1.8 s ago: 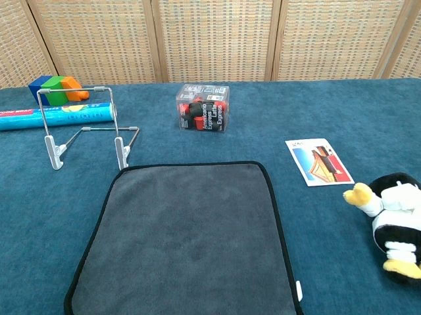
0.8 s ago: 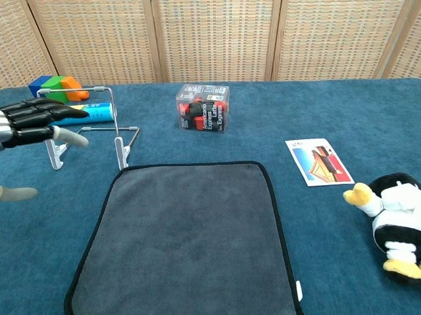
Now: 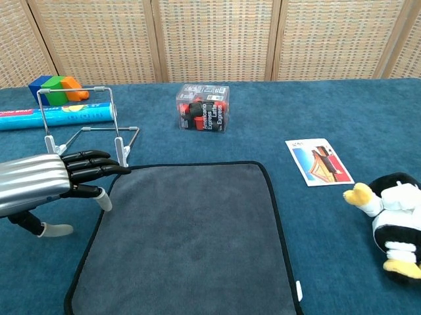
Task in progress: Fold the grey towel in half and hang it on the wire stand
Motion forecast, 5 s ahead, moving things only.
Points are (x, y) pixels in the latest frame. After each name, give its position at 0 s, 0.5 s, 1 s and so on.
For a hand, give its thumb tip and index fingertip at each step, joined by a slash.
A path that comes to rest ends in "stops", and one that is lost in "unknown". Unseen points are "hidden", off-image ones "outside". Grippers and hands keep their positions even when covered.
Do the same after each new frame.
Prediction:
grey and blue towel: (187, 242) (187, 242) (187, 242) (187, 242) (187, 242) (187, 242) (189, 242) (206, 243) (223, 243) (229, 242) (230, 241)
silver five-fingered robot hand: (72, 229)/(109, 209) (94, 225)/(125, 209) (93, 224)/(123, 210) (98, 226)/(126, 215) (101, 224)/(126, 215) (107, 215)/(126, 215) (111, 208)/(120, 213) (164, 200)/(173, 205) (212, 192)/(220, 199) (232, 199)/(240, 204) (243, 205)/(284, 191)

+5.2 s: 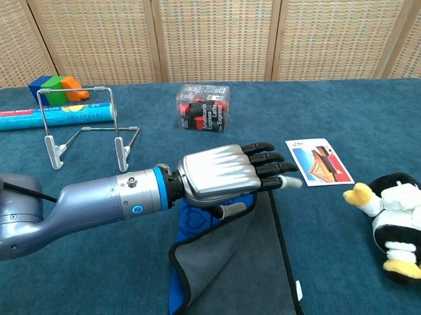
silver five-fingered robot hand: (245, 206)/(301, 184) (230, 189)/(287, 161) (166, 197)/(196, 193) (157, 229)/(192, 225) (166, 247)/(211, 239) (172, 257)/(207, 253) (161, 251)/(195, 248) (170, 264)/(219, 252) (181, 271)/(199, 270) (205, 267)/(221, 268) (246, 275)/(259, 278)

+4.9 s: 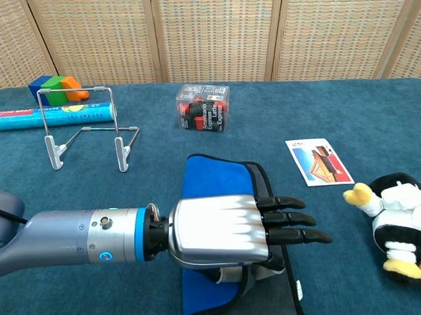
grey and blue towel: (235, 240) (237, 239) (237, 239) (241, 231) (232, 240) stops
silver five-fingered robot hand: (243, 274)/(257, 277) (264, 282)/(275, 283) (266, 278)/(356, 258) (259, 196)/(351, 131) (247, 210)/(336, 133) (233, 177)/(289, 112) (219, 159)/(247, 111) (205, 165)/(218, 137) (198, 167)/(209, 142) (189, 171)/(198, 152) (187, 170)/(196, 151)

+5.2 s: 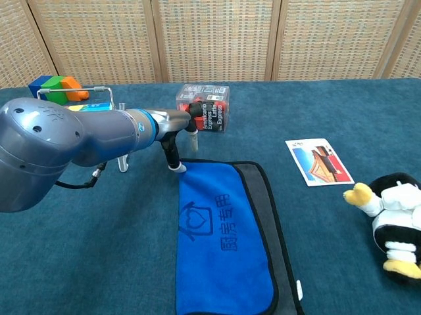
grey and blue towel: (230, 242) (230, 242) (231, 241) (232, 241) (231, 235) (222, 196) (201, 126) (161, 83) (116, 63) (94, 65) (80, 67)
silver five-fingered robot hand: (185, 169)/(195, 151) (191, 174)/(198, 161) (191, 176)/(195, 165) (192, 176)/(194, 166) (197, 160)/(199, 151) (196, 113)/(197, 105) (178, 49)/(179, 40) (151, 16)/(151, 7) outside outside outside

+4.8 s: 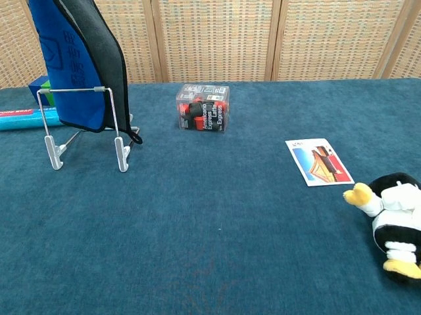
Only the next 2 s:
grey and blue towel: (86, 64) (71, 71) (67, 68) (70, 97) (83, 114)
silver five-fingered robot hand: outside outside outside (0, 114)/(3, 108) (0, 136)/(36, 114)

